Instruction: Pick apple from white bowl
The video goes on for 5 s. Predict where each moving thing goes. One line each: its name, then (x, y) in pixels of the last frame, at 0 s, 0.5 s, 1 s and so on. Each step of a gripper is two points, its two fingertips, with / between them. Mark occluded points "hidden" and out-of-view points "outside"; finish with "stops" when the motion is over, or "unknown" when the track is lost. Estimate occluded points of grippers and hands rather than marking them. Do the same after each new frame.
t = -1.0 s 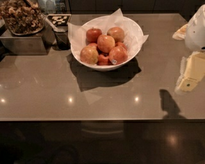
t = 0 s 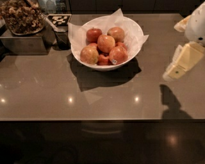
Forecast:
robot gripper with yellow fingers: (166, 78)/(176, 28) (155, 62)/(171, 21) (151, 64)/(170, 25) (144, 65)/(166, 31) (136, 62)/(157, 35) (135, 57)/(145, 43) (121, 56)/(126, 46) (107, 60)/(117, 41) (102, 61)/(118, 35) (108, 63)/(125, 34) (108, 64)/(124, 37)

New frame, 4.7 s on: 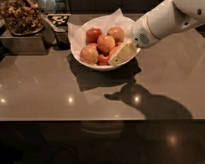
robot gripper with yellow fingers: (110, 63)/(126, 34) (108, 65)/(123, 38) (105, 63)/(122, 38) (109, 59)/(125, 37) (112, 60)/(127, 38) (113, 62)/(129, 41) (111, 63)/(127, 42) (109, 61)/(124, 46) (109, 61)/(122, 49) (108, 62)/(121, 50) (108, 58)/(121, 48)

